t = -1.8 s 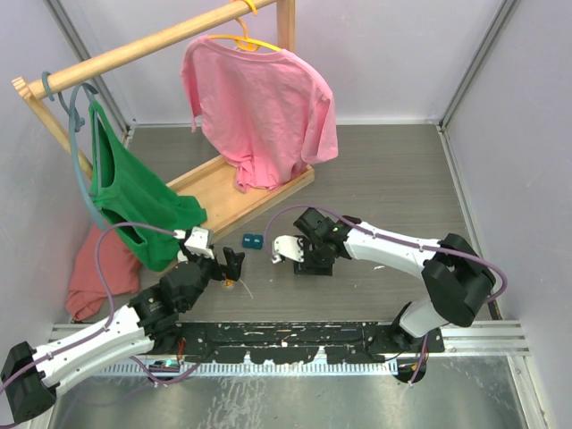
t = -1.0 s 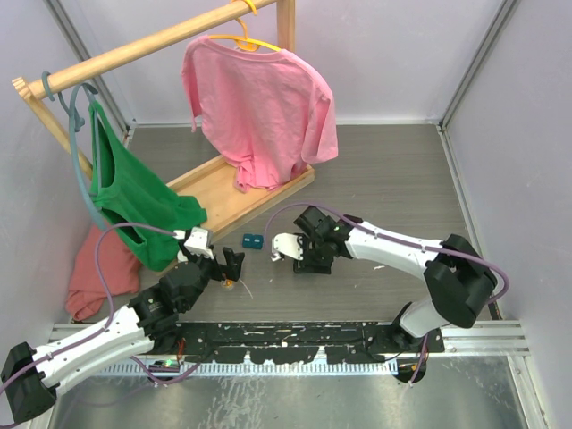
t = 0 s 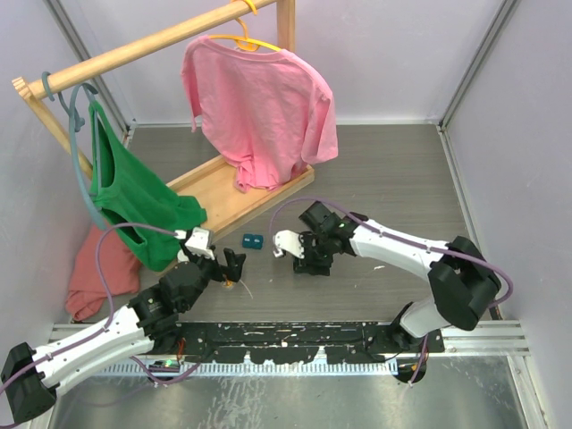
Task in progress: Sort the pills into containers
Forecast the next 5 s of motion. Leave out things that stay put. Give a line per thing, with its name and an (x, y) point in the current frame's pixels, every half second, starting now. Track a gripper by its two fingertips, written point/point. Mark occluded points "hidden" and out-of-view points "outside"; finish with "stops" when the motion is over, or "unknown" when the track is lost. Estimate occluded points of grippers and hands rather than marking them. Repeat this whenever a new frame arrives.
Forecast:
clear pill bottle: hidden (308, 232) (317, 223) (317, 230) (317, 234) stops
orange bottle cap: (228, 282) (228, 282) (228, 282) (228, 282) (228, 282) hidden hidden hidden hidden hidden (289, 256)
robot's left gripper: (215, 246)/(244, 254) (247, 256)/(269, 262) (271, 249)/(291, 251) (275, 245)/(292, 245) (241, 258)/(261, 257) (212, 276)/(236, 274) (218, 281)/(237, 280) (219, 280)/(236, 279) (221, 279)/(236, 279) (223, 279)/(236, 278) (277, 261)/(284, 260)
robot's right gripper: (313, 272)/(312, 255) (303, 235)/(304, 220) (310, 242)/(308, 224) (312, 247)/(310, 229) (312, 251)/(310, 234) stops

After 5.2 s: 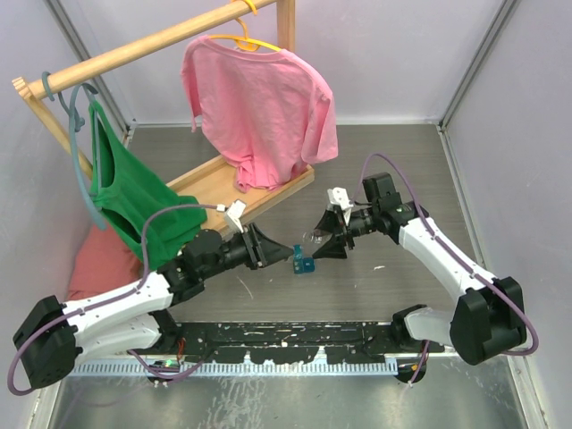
clear pill bottle: (317, 237) (314, 242) (312, 246) (312, 249) (313, 250) (313, 253) (311, 249) (309, 247) stops
orange bottle cap: (289, 256) (295, 249) (299, 245) (301, 247) (302, 250) (303, 252) (301, 247) (299, 244) stops
robot's left gripper: (286, 250)/(291, 249) (295, 243)/(299, 241) (297, 245)/(301, 242) (297, 248)/(302, 245) (299, 248)/(305, 246) (301, 250)/(306, 255) (299, 243)/(308, 255) (277, 237)/(290, 255) (281, 245)/(296, 246) (284, 238)/(298, 231) (291, 233)/(304, 226)
robot's right gripper: (312, 255)/(309, 237) (310, 263)/(306, 245) (308, 263)/(305, 245) (308, 265)/(306, 246) (309, 266)/(307, 248) (308, 272)/(305, 256) (305, 267)/(301, 251) (305, 265)/(301, 247) (307, 261)/(304, 243) stops

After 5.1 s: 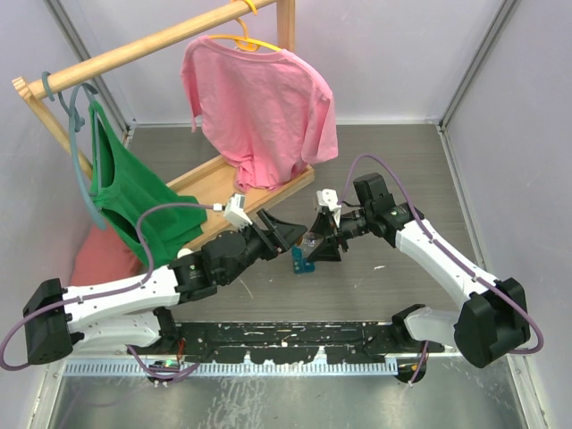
robot's left gripper: (291, 233)/(304, 226) (294, 236)/(306, 230) (298, 238)/(306, 234) (302, 237)/(311, 238) (309, 245)/(315, 255) (305, 246)/(313, 273) (288, 247)/(300, 277) (280, 242)/(296, 244) (291, 237)/(306, 234) (296, 239)/(310, 236) (299, 241)/(311, 239)
robot's right gripper: (307, 258)/(304, 241) (307, 258)/(304, 241) (307, 258)/(304, 241) (309, 260)/(306, 243) (312, 270)/(309, 254) (310, 267)/(306, 250) stops

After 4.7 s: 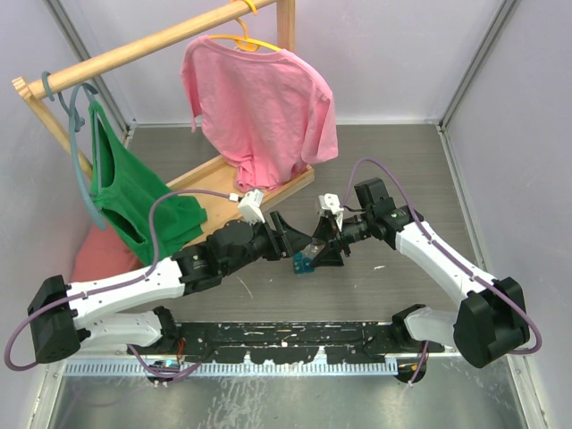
robot's left gripper: (297, 240)/(310, 238) (300, 242)/(311, 240) (302, 243)/(311, 242) (301, 244)/(307, 250) (306, 243)/(311, 252) (307, 243)/(311, 254) (305, 238)/(310, 265) (287, 238)/(300, 265) (285, 246)/(301, 251) (291, 247)/(309, 244) (296, 243)/(312, 240)

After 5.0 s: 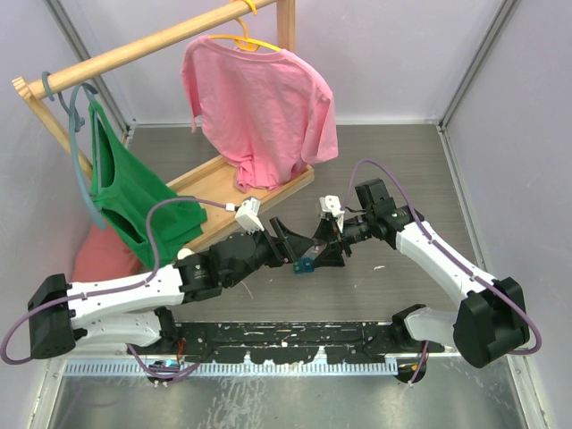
robot's left gripper: (295, 243)/(312, 240) (300, 242)/(313, 240) (302, 242)/(311, 241) (306, 242)/(313, 248) (309, 241)/(313, 254) (303, 235)/(310, 261) (284, 230)/(300, 255) (287, 245)/(305, 245) (289, 243)/(309, 237) (297, 241)/(312, 236) (300, 242)/(313, 237)

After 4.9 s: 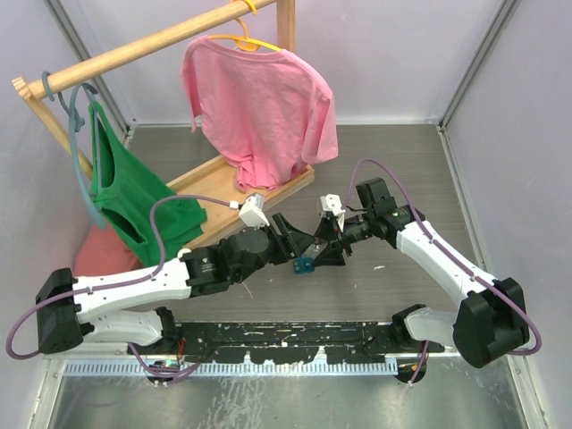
robot's left gripper: (299, 241)/(313, 237) (302, 243)/(313, 239) (306, 241)/(316, 244) (309, 241)/(313, 253) (292, 223)/(306, 255) (286, 232)/(300, 244) (289, 238)/(315, 240) (293, 238)/(319, 238) (296, 241)/(315, 239) (302, 243)/(315, 241) (305, 244)/(315, 248)

